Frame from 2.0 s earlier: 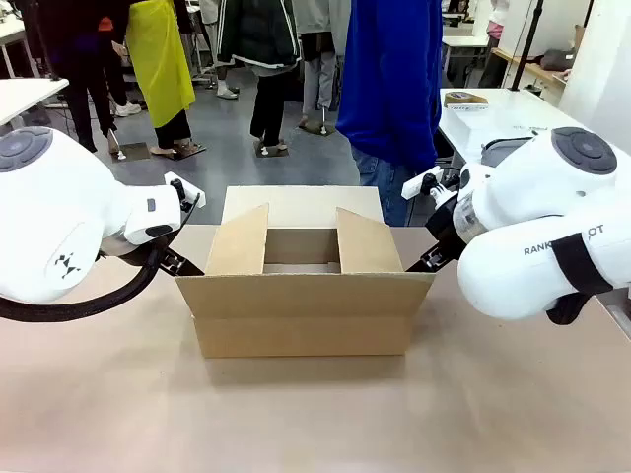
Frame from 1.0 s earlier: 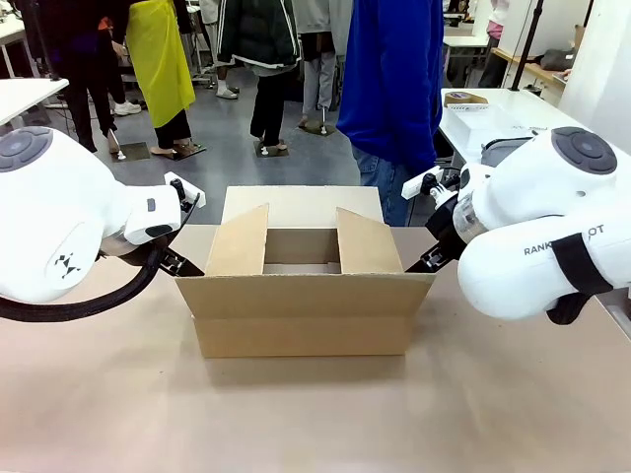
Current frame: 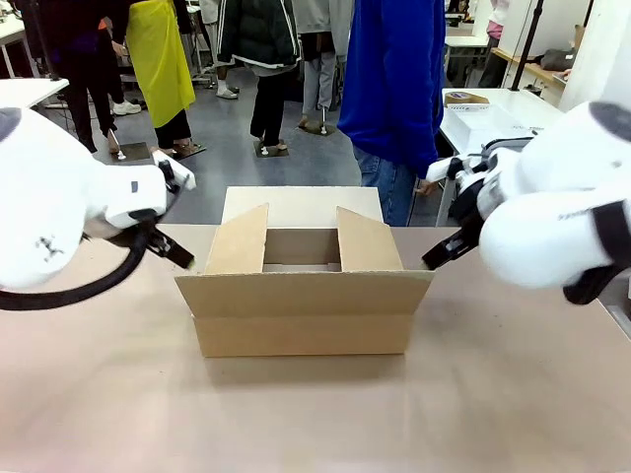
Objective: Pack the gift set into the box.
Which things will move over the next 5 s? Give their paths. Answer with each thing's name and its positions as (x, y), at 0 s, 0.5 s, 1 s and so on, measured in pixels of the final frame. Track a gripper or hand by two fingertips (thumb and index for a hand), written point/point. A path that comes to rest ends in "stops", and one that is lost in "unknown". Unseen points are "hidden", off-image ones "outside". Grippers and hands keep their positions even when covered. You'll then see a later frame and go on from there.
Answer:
hand on the left: (415, 191)/(421, 195) (413, 191)/(420, 196) (411, 191)/(419, 196) (408, 192)/(416, 197) (401, 193)/(409, 198) (402, 192)/(411, 197) (406, 192)/(414, 197) (408, 191)/(417, 196) (409, 190)/(418, 195) outside outside
hand on the right: outside outside outside (508, 95)/(520, 98) (516, 112)/(527, 118) (513, 101)/(524, 104) (499, 101)/(510, 101) (482, 112)/(491, 114) (480, 114)/(488, 116) (501, 102)/(511, 102) (522, 89)/(533, 88)
robot's left gripper: (188, 263)/(154, 240) (85, 218)/(51, 204) outside outside outside outside (90, 111)/(103, 134) (39, 107)/(58, 134) (144, 140)/(127, 156) (243, 173)/(204, 182) (251, 172)/(212, 183)
robot's right gripper: (464, 248)/(428, 265) (568, 245)/(528, 235) (629, 261)/(600, 226) (618, 242)/(611, 191) (625, 245)/(625, 189) (614, 242)/(608, 188) (480, 202)/(447, 168) (523, 208)/(496, 169) (486, 207)/(448, 176) (405, 245)/(358, 227) (378, 245)/(327, 229)

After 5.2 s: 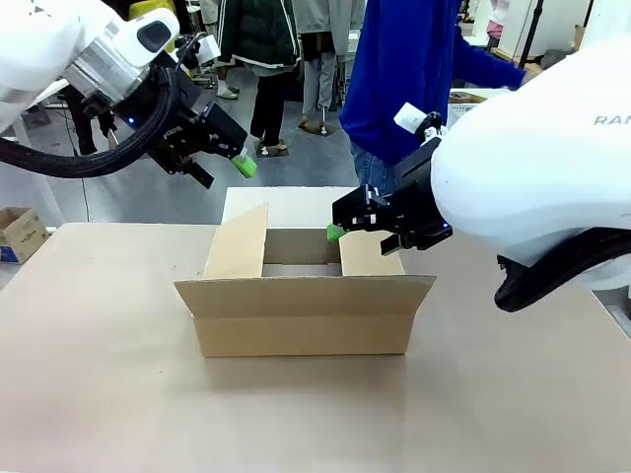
hand on the right: (530, 84)/(542, 82) outside outside outside outside outside (529, 81)/(542, 76) (492, 101)/(502, 100) outside outside outside
robot's left gripper: (251, 169)/(212, 181) (267, 178)/(224, 190) (294, 225)/(243, 223) (297, 226)/(245, 223) (301, 234)/(252, 231) (281, 241)/(229, 242) (271, 244)/(219, 244) (263, 243)/(213, 239) (257, 244)/(208, 238) (221, 225)/(168, 216) (193, 215)/(137, 210)

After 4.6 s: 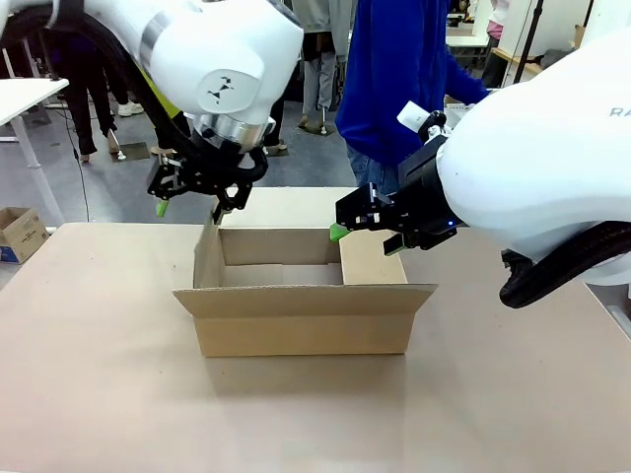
brown cardboard box: (304, 277) (298, 276) (291, 277) (291, 278) (291, 281) (292, 284) stops
white plastic basket: (488, 124) (488, 124) (488, 124) (488, 124) hidden hidden hidden hidden (473, 112) (465, 114) (456, 115)
hand on the left: outside (387, 194)/(394, 200) outside outside outside outside outside outside (463, 95)/(457, 110) (448, 103)/(444, 115) (409, 117)/(408, 129)
hand on the right: outside outside (506, 93)/(519, 90) (472, 103)/(486, 100) outside outside outside (461, 96)/(470, 98) (454, 84)/(463, 84) (458, 85)/(468, 88) (467, 93)/(477, 98)
robot's left gripper: (214, 221)/(161, 212) (190, 217)/(135, 214) (176, 242)/(122, 250) (181, 260)/(131, 273) (179, 255)/(128, 267) stops
robot's right gripper: (383, 251)/(333, 235) (383, 251)/(333, 235) (383, 251)/(333, 235) (383, 251)/(333, 235) (384, 244)/(331, 232) (375, 232)/(318, 241) (369, 253)/(314, 269) (379, 259)/(333, 281) (383, 248)/(338, 268) (389, 249)/(344, 268) (442, 221)/(390, 236)

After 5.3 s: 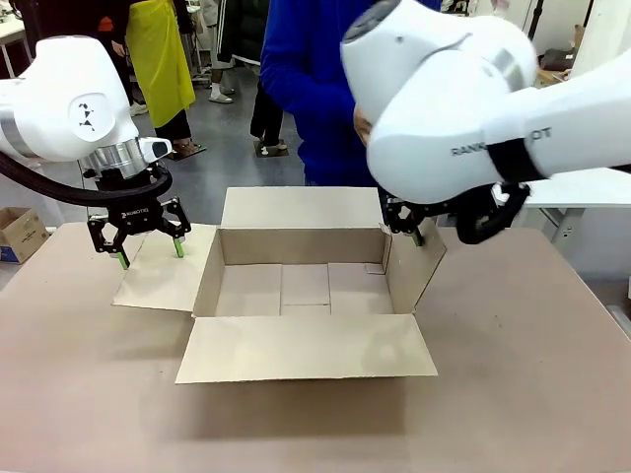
white plastic basket: hidden (436, 146) (424, 144) (384, 142) (343, 140) (300, 190) (301, 262) (299, 282) stops
gray zippered pouch: hidden (419, 136) (409, 133) (370, 129) (331, 125) (292, 175) (291, 252) (291, 276) stops
small white case: hidden (436, 151) (425, 151) (380, 147) (335, 144) (291, 199) (291, 283) (290, 305) stops
white marker with black cap: hidden hidden hidden hidden hidden (365, 205) (362, 274) (361, 294) stops
red and black pen: hidden hidden hidden hidden (364, 160) (342, 208) (340, 280) (339, 303) stops
hand on the left: (374, 126)/(375, 141) (381, 130)/(385, 147) (373, 124)/(375, 142) (327, 115)/(324, 135) (282, 106)/(272, 128) (233, 158)/(216, 169) (232, 234)/(214, 251) (248, 235)/(220, 255) (263, 207)/(245, 222) outside outside
hand on the right: outside (446, 114)/(452, 131) outside outside (398, 121)/(416, 143) (376, 166)/(390, 180) (372, 239)/(387, 255) (353, 231)/(383, 258) (371, 207)/(386, 221) (381, 213)/(388, 221) (382, 216)/(388, 223)
robot's left gripper: (179, 256)/(128, 267) (179, 256)/(128, 267) (179, 256)/(128, 267) (179, 256)/(128, 267) (179, 256)/(128, 267) (179, 256)/(128, 267) (179, 256)/(128, 267) (179, 256)/(128, 267) (179, 256)/(128, 267) (176, 236)/(131, 255) (83, 207)/(80, 251)
robot's right gripper: (478, 232)/(421, 241) (493, 285)/(437, 278) (492, 273)/(434, 269) (493, 273)/(436, 268) (493, 273)/(436, 269) (493, 273)/(436, 269) (493, 273)/(436, 269) (493, 273)/(436, 269) (493, 273)/(436, 269) (504, 262)/(447, 244) (608, 287)/(581, 230)

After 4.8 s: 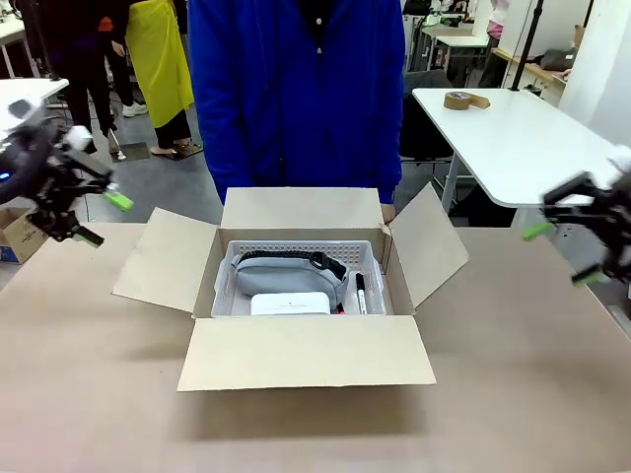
brown cardboard box: (300, 291) (298, 291) (297, 291) (302, 292) (306, 292) (305, 289) (303, 299) (303, 298) (302, 295) (305, 297) (312, 298)
hand on the left: outside outside (228, 216)/(223, 226) (229, 208)/(232, 236) (226, 212)/(233, 251) (205, 259)/(198, 291) (211, 294)/(187, 321) (225, 294)/(198, 330) (232, 278)/(204, 312) (248, 257)/(217, 284) (269, 233)/(237, 256)
hand on the right: (382, 216)/(388, 223) (382, 217)/(388, 224) (409, 197)/(415, 209) (395, 204)/(393, 224) (385, 211)/(378, 236) (389, 219)/(392, 241) (376, 227)/(401, 248) (367, 235)/(399, 246) (352, 241)/(374, 240) (345, 240)/(366, 243) (351, 235)/(376, 249)
robot's left gripper: (122, 210)/(99, 244) (80, 208)/(80, 251) (90, 205)/(84, 246) stops
robot's right gripper: (576, 280)/(532, 235) (607, 292)/(580, 235) (602, 284)/(571, 228) stops

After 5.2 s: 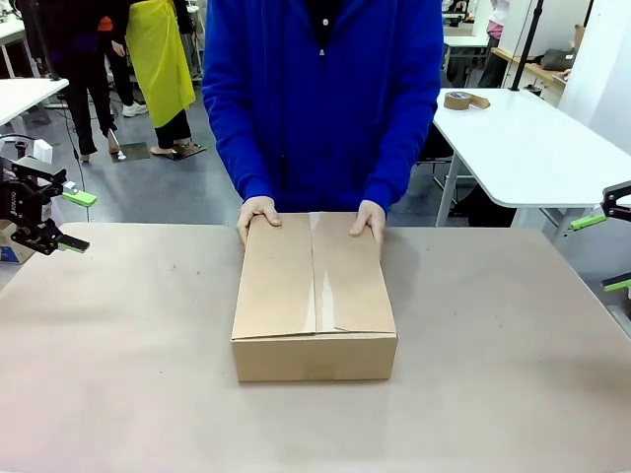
hand on the right: (353, 234)/(380, 251) (353, 223)/(377, 243) (354, 223)/(377, 243) (354, 223)/(377, 243) (354, 223)/(377, 243) (354, 224)/(378, 243) (355, 223)/(377, 243) (355, 223)/(377, 243) (355, 223)/(377, 241) (357, 222)/(376, 238) (359, 220)/(376, 235)
robot's left gripper: (89, 207)/(84, 248) (100, 206)/(95, 243) (242, 222)/(233, 223) (231, 215)/(227, 217) (262, 220)/(279, 196) (260, 222)/(279, 197) (265, 243)/(276, 214) (274, 258)/(278, 230) (273, 274)/(278, 244) (276, 280)/(280, 248) (276, 278)/(280, 245)
robot's right gripper: (604, 285)/(573, 229) (583, 280)/(549, 229) (408, 232)/(367, 215) (408, 220)/(371, 200) (355, 170)/(342, 151) (349, 192)/(340, 186) (339, 225)/(337, 251) (335, 232)/(332, 258) (323, 242)/(329, 272) (334, 253)/(339, 280) (333, 252)/(339, 279)

